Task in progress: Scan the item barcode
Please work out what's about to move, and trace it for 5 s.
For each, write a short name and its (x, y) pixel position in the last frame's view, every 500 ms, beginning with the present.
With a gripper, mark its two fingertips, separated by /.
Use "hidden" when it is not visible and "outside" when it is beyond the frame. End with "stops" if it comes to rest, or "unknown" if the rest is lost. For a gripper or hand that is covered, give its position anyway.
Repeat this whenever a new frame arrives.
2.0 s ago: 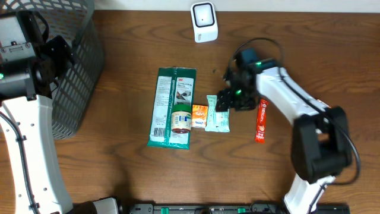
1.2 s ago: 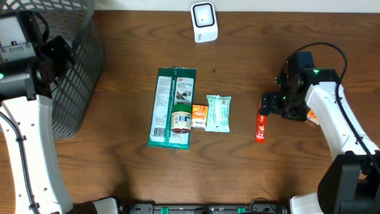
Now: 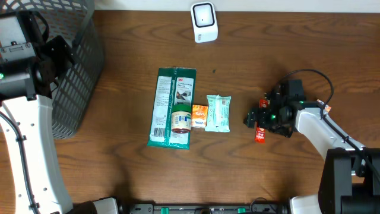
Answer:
robot's right gripper: (245, 121)/(268, 127) (243, 115)/(266, 120) (244, 113)/(267, 117) (253, 100)/(278, 106) (258, 93)/(284, 98) (251, 117)/(274, 122) (244, 135)/(244, 135) (233, 129)/(236, 129) (249, 124)/(252, 124) (254, 123)/(257, 124) (255, 119)/(259, 120)

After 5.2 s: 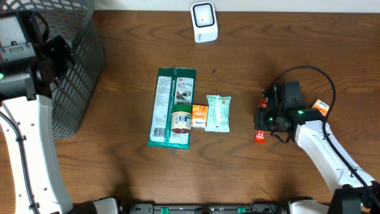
mint green wipes packet: (218, 114) (218, 114) (218, 114) (218, 114) (218, 114) (218, 114) (218, 114) (218, 114) (218, 114) (224, 110) (238, 104)
robot's right gripper: (255, 119)/(259, 120) (257, 106)/(259, 106) (258, 99)/(260, 100) (259, 102)/(261, 102) (250, 121)/(251, 121) (242, 131)/(243, 131) (239, 113)/(249, 114) (223, 121)/(232, 120) (218, 123)/(229, 123) (233, 119)/(233, 119) (250, 107)/(261, 102)

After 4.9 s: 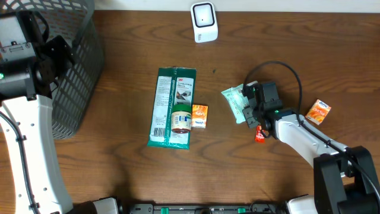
robot's right gripper: (249, 111)/(258, 107) (242, 87)/(247, 86) (236, 106)/(239, 105) (242, 126)/(247, 125) (231, 115)/(236, 114) (225, 131)/(230, 130) (224, 132)/(229, 130) (224, 132)/(229, 130) (221, 132)/(231, 129) (224, 106)/(239, 103) (243, 105)/(257, 101)

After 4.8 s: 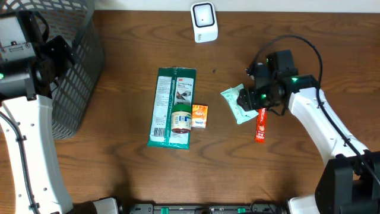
mint green wipes packet: (238, 104) (238, 104) (236, 104) (233, 102) (228, 106) (215, 127) (209, 139) (212, 136) (216, 135) (219, 126) (224, 102)
robot's right gripper: (239, 102)/(255, 99) (244, 106)/(254, 103) (240, 111)/(249, 107) (238, 111)/(238, 111) (242, 111)/(242, 111) (228, 135)/(228, 135) (221, 146)/(221, 146) (225, 142)/(225, 142) (226, 140)/(226, 140) (233, 132)/(233, 132) (235, 110)/(235, 110)

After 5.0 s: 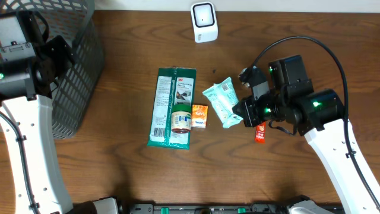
mint green wipes packet: (224, 102) (232, 86) (228, 68) (222, 45) (220, 30) (218, 14) (217, 14) (216, 19) (213, 19) (211, 15) (227, 3)
robot's right gripper: (235, 110)/(235, 110) (243, 91)/(243, 91) (239, 77)/(239, 77) (241, 51)/(241, 51) (230, 1)/(230, 1) (223, 8)/(223, 8) (219, 24)/(219, 24) (216, 25)/(216, 25) (209, 27)/(209, 27) (207, 24)/(207, 24) outside

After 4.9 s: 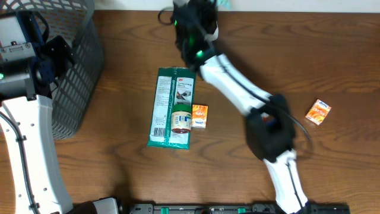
mint green wipes packet: (218, 2) (263, 6) (319, 64) (306, 90) (314, 102) (321, 106) stops
red stick sachet: (261, 121) (261, 121) (261, 121) (261, 121) (261, 121) (261, 121) (261, 121) (261, 121) (249, 115) (226, 107) (225, 106)
small orange tissue pack: (318, 112) (318, 112) (318, 112) (318, 112) (331, 116) (340, 119) (340, 119) (340, 119) (340, 119) hidden hidden
robot's right gripper: outside (279, 15)/(279, 15) (326, 67)/(326, 67) (312, 92)/(312, 92) (322, 112)/(324, 112) (322, 108)/(353, 115) (308, 84)/(329, 94) (264, 105)/(276, 109) (248, 114)/(251, 114) (218, 105)/(218, 105) (221, 100)/(221, 100)

